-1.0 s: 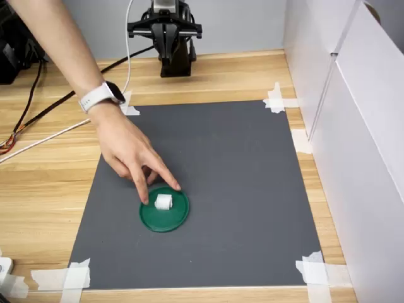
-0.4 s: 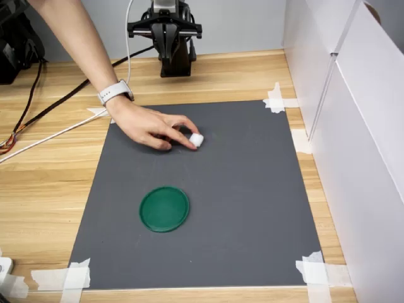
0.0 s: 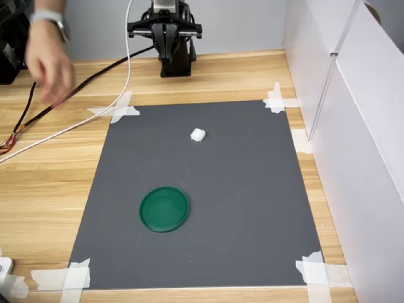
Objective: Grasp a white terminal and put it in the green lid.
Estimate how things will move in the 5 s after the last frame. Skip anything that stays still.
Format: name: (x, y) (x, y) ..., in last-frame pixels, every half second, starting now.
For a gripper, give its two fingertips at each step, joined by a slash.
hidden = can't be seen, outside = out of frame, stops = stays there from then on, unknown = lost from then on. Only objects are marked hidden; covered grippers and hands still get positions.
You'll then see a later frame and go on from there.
black robot gripper: (164, 64)/(168, 64) (164, 64)/(168, 64) (164, 64)/(168, 64) (170, 67)/(174, 67) (183, 74)/(188, 73) (181, 95)/(186, 94) (164, 114)/(182, 103) (181, 125)/(197, 107) (192, 135)/(204, 116) (193, 140)/(203, 123) (194, 140)/(201, 128)

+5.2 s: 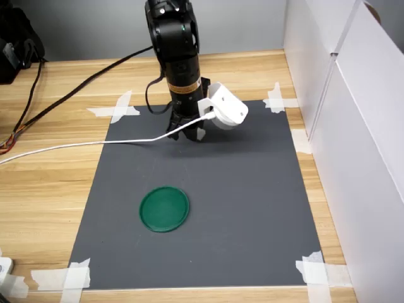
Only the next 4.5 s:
white terminal: (198, 134) (178, 150) (156, 170) (152, 193) (155, 200) stops
black robot gripper: (194, 140)/(201, 130) (170, 157)/(181, 145) (147, 178)/(162, 165) (144, 198)/(158, 187) (145, 203)/(164, 189) (152, 150)/(167, 140) (150, 78)/(158, 76) (138, 48)/(144, 48) (162, 67)/(166, 67) (165, 68)/(169, 68)

